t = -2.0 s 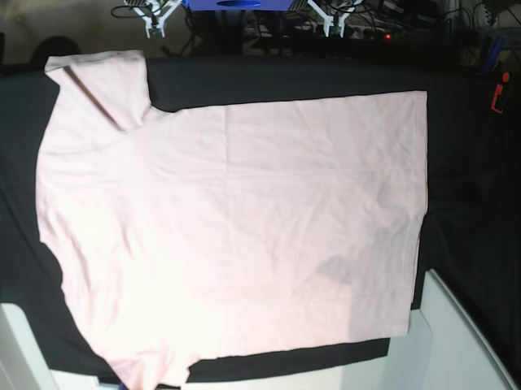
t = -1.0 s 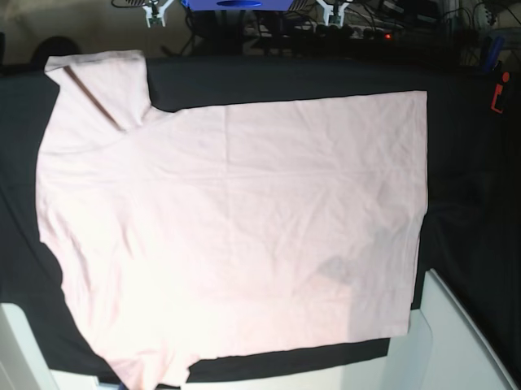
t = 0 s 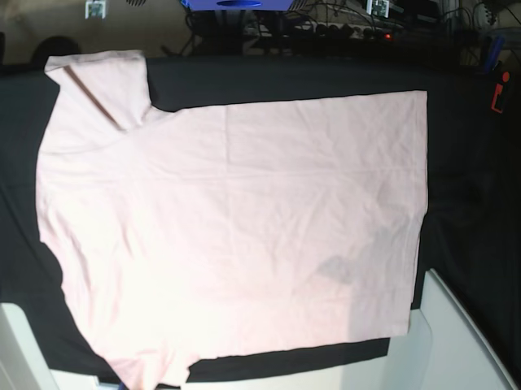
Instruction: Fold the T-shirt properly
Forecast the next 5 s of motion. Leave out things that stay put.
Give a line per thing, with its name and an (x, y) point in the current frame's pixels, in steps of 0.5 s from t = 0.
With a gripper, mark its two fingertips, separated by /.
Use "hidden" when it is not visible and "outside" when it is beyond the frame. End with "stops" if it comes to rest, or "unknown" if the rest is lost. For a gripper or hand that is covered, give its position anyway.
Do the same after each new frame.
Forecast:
robot's left gripper: (367, 2)/(367, 2) (418, 63)/(418, 63) (424, 100)/(421, 100) (427, 97)/(417, 97) (425, 88)/(415, 87) (426, 88)/(416, 88) (426, 89)/(416, 89) (426, 94)/(416, 94) stops
robot's right gripper: outside (44, 57)/(43, 57) (65, 104)/(37, 98) (63, 85)/(33, 78) (61, 91)/(33, 81) (45, 85)/(23, 69) (63, 82)/(38, 70) (44, 106)/(17, 96) (59, 104)/(33, 92) (73, 106)/(48, 93) (95, 112)/(67, 103)

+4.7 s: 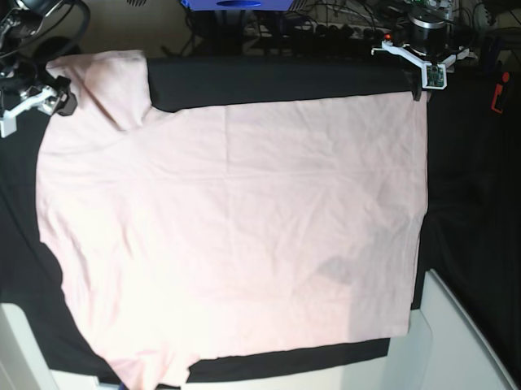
pale pink T-shirt: (223, 219) (223, 219) (224, 219) (224, 219) (224, 219) (225, 219) (225, 219) (225, 219) (228, 217) (232, 210) (229, 209)
robot's left gripper: (426, 94)/(416, 93) (426, 94)/(416, 93) (435, 93)/(407, 96) (437, 87)/(410, 93) (443, 79)/(413, 92) (438, 94)/(409, 107) (413, 108)/(381, 117) (389, 112)/(378, 115) (394, 103)/(393, 103) (406, 99)/(405, 99) (405, 108)/(404, 108)
robot's right gripper: (75, 105)/(50, 92) (101, 114)/(79, 107) (98, 106)/(97, 105) (98, 105)/(98, 105) (98, 105)/(98, 105) (101, 106)/(100, 106) (108, 110)/(107, 110) (108, 110)/(107, 110) (106, 105)/(106, 105) (95, 92)/(94, 92) (79, 111)/(78, 111)

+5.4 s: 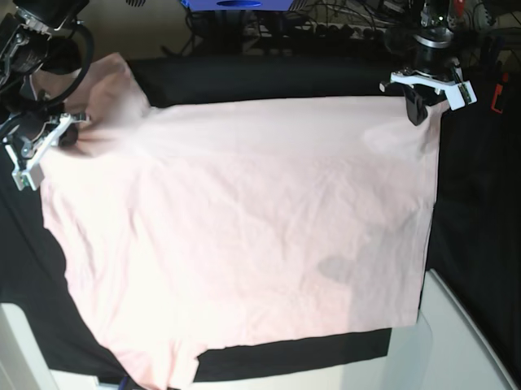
pale pink T-shirt: (227, 214) (226, 224) (231, 220) (234, 214) (235, 209) (235, 205) (234, 208) (230, 217) (230, 224) (234, 217) (237, 213)
robot's left gripper: (411, 118)/(411, 119) (410, 143)/(410, 143) (432, 141)/(432, 141) (436, 131)/(436, 131) (434, 119)/(434, 119) (433, 100)/(432, 100) (435, 118)/(434, 119) (425, 143)/(425, 143) (418, 156)/(418, 156) (450, 133)/(449, 133) (456, 138)/(455, 138)
robot's right gripper: (73, 135)/(72, 135) (67, 149)/(66, 149) (68, 144)/(67, 144) (71, 117)/(70, 117) (63, 102)/(62, 102) (72, 84)/(71, 84) (66, 121)/(66, 121) (65, 134)/(64, 134) (56, 157)/(56, 157) (59, 121)/(59, 121) (65, 118)/(64, 118)

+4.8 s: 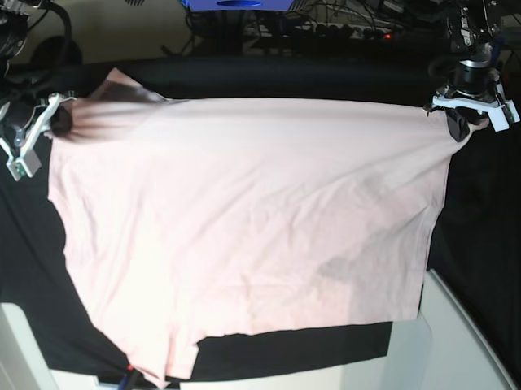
pale pink T-shirt: (238, 211) (235, 216) (232, 228) (230, 236) stops
robot's left gripper: (455, 133)/(454, 133) (445, 141)/(444, 141) (437, 164)/(437, 164) (428, 168)/(428, 168) (422, 175)/(421, 176) (418, 180)/(418, 181) (435, 197)/(418, 212) (479, 209)/(464, 227) (483, 145)/(482, 145) (475, 124)/(475, 124) (475, 123)/(475, 124)
robot's right gripper: (66, 123)/(65, 123) (62, 130)/(62, 130) (70, 149)/(69, 149) (74, 178)/(74, 178) (86, 193)/(85, 193) (83, 204)/(82, 204) (93, 221)/(68, 216) (65, 235)/(38, 230) (90, 132)/(69, 119) (116, 120)/(99, 106) (132, 120)/(127, 117)

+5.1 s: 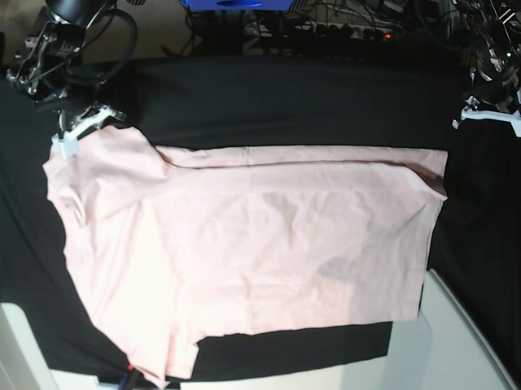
robot's left gripper: (475, 124)/(475, 124) (475, 123)/(475, 123) (475, 123)/(475, 123) (474, 123)/(474, 123) (474, 123)/(474, 123) (473, 117)/(473, 117) (473, 113)/(473, 113) (472, 115)/(472, 116) (470, 151)/(446, 168) (449, 157)/(427, 177) (422, 166)/(399, 185)
robot's right gripper: (131, 121)/(127, 119) (133, 121)/(127, 118) (120, 125)/(119, 125) (125, 173)/(124, 172) (159, 226)/(158, 226) (182, 247)/(181, 247) (190, 271)/(189, 270) (179, 269)/(157, 261) (165, 198)/(139, 202) (163, 184)/(137, 188) (164, 182)/(138, 186)

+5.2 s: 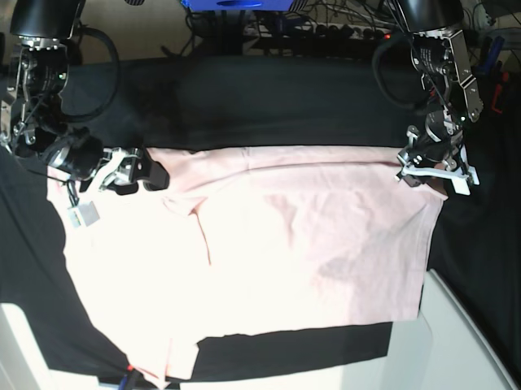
robot's left gripper: (415, 171)/(405, 180) (409, 174)/(402, 180) (409, 189)/(408, 190) (404, 198)/(403, 199) (413, 204)/(412, 204) (421, 197)/(409, 210) (439, 191)/(426, 203) (406, 160)/(406, 160) (367, 175)/(367, 175) (365, 179)/(365, 179) (358, 197)/(358, 197)
robot's right gripper: (164, 182)/(138, 186) (164, 180)/(138, 184) (164, 180)/(138, 183) (165, 173)/(139, 177) (167, 173)/(141, 177) (186, 161)/(159, 168) (215, 145)/(189, 155) (241, 139)/(240, 139) (238, 128)/(237, 128) stops

